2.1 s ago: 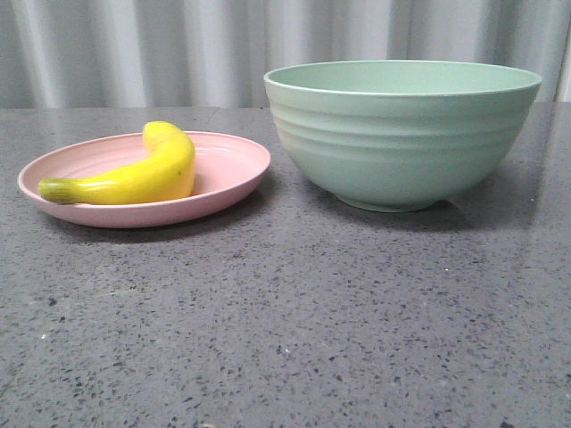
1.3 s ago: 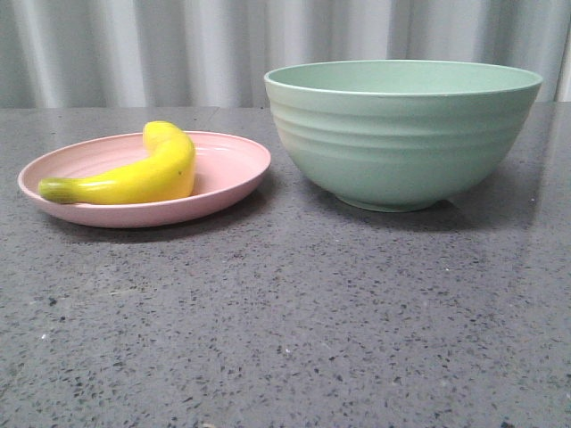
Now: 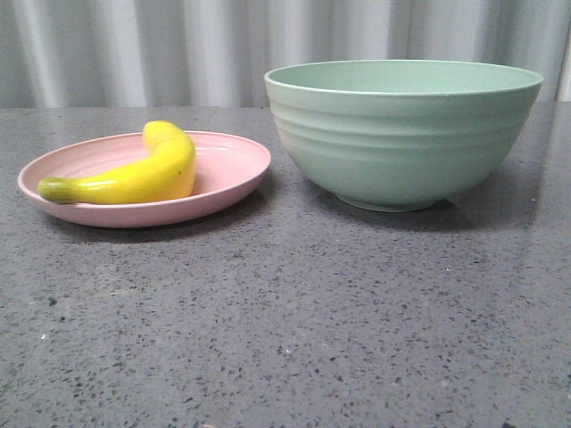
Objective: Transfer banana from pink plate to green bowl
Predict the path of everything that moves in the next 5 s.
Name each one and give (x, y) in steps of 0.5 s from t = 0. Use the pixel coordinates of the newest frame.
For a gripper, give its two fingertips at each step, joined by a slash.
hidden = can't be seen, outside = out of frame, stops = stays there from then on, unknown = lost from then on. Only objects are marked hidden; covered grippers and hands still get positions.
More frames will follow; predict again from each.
left gripper: outside outside outside outside outside outside outside (176, 149)/(134, 130) (190, 169)/(144, 150) (203, 188)/(157, 169) (197, 186)/(164, 167)

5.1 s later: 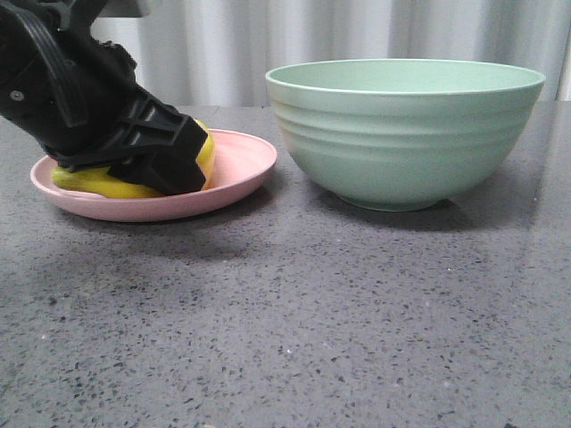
yellow banana: (155, 169) (149, 90) (234, 60) (302, 80) (334, 81) (336, 79) (339, 82) (341, 81) (349, 61) (367, 12) (388, 59)
left gripper: (196, 185)/(166, 167) (202, 109)/(169, 92) (301, 84)/(256, 65) (384, 112)/(330, 88) (423, 113)/(366, 88) (425, 111)/(368, 86) (431, 110)/(369, 82) (432, 69)/(350, 49) (421, 16)/(323, 14) outside outside
right gripper: outside outside outside (507, 17)/(517, 42) (444, 35)/(463, 63) (418, 46)/(452, 73) (420, 36)/(456, 54) (421, 32)/(459, 50) (421, 30)/(460, 47) outside outside

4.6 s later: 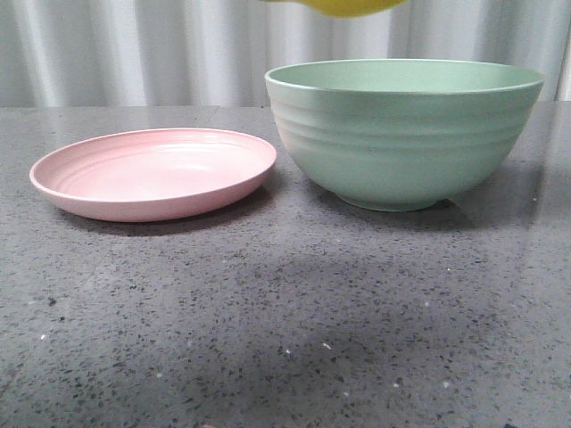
yellow banana: (370, 2) (393, 74) (401, 104) (401, 105) (404, 107) (409, 109) stops

